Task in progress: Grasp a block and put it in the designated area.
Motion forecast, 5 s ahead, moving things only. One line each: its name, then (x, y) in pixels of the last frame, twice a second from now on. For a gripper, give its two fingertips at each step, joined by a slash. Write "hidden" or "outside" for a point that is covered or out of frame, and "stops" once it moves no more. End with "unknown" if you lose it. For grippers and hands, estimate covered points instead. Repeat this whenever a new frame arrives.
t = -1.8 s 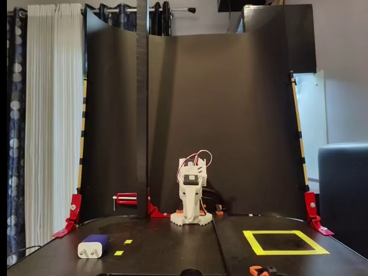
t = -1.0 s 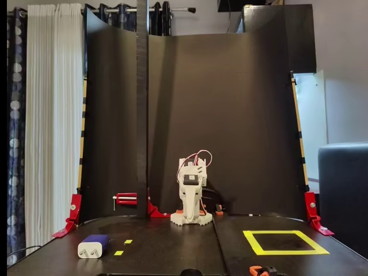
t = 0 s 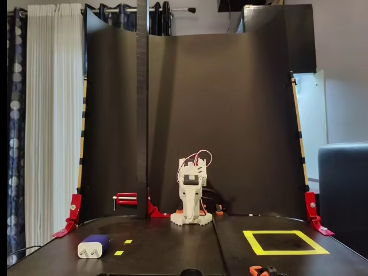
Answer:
gripper: (192, 224)/(192, 224) (192, 224)/(192, 224) (192, 224)/(192, 224) (184, 206)/(184, 206) (168, 178)/(168, 178) (144, 180)/(144, 180) (132, 202)/(132, 202) (111, 216)/(111, 216) (86, 227)/(86, 227) (85, 230)/(99, 233) (83, 234)/(112, 239)

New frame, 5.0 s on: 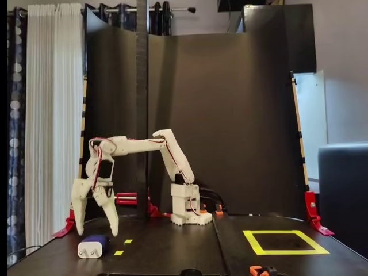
blue and white charger block: (94, 246) (91, 246) (91, 244) (102, 233) (129, 224) (174, 217) (244, 212) (264, 215) (272, 223) (273, 234) (273, 234)
gripper: (83, 234)/(112, 239) (81, 249)/(110, 254) (81, 252)/(100, 255) (89, 237)/(110, 239) (106, 222)/(127, 225) (166, 229)/(188, 231) (239, 222)/(261, 223) (257, 215)/(276, 217) (261, 227)/(280, 229) (262, 239)/(280, 242) (259, 239)/(281, 243)

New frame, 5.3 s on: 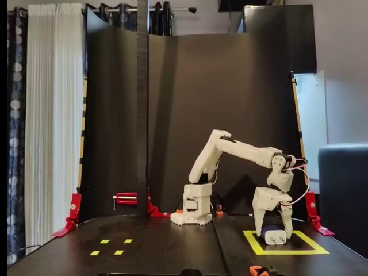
gripper: (259, 237)/(283, 242) (262, 216)/(287, 218) (263, 212)/(279, 212) (264, 212)/(264, 212) (229, 218)/(229, 218) (165, 202)/(165, 202) (164, 145)/(164, 145) (187, 136)/(187, 136) (195, 178)/(195, 178) (195, 215)/(195, 215) (195, 224)/(195, 224)

